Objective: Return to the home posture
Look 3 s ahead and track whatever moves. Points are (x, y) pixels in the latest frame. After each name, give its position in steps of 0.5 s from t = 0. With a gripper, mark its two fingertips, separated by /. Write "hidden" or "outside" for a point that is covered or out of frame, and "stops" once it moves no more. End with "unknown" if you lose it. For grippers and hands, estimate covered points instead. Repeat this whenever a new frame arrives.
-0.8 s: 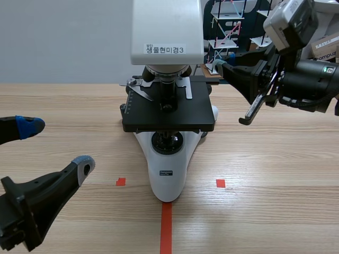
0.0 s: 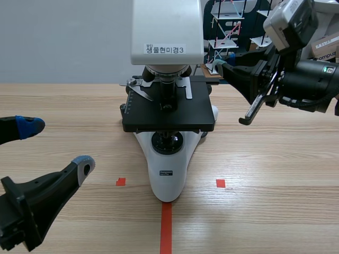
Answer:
robot's right gripper: (218, 67)/(218, 67) (231, 79)/(241, 69) (252, 174)/(291, 129) (252, 187)/(291, 140) (252, 185)/(291, 139) stops

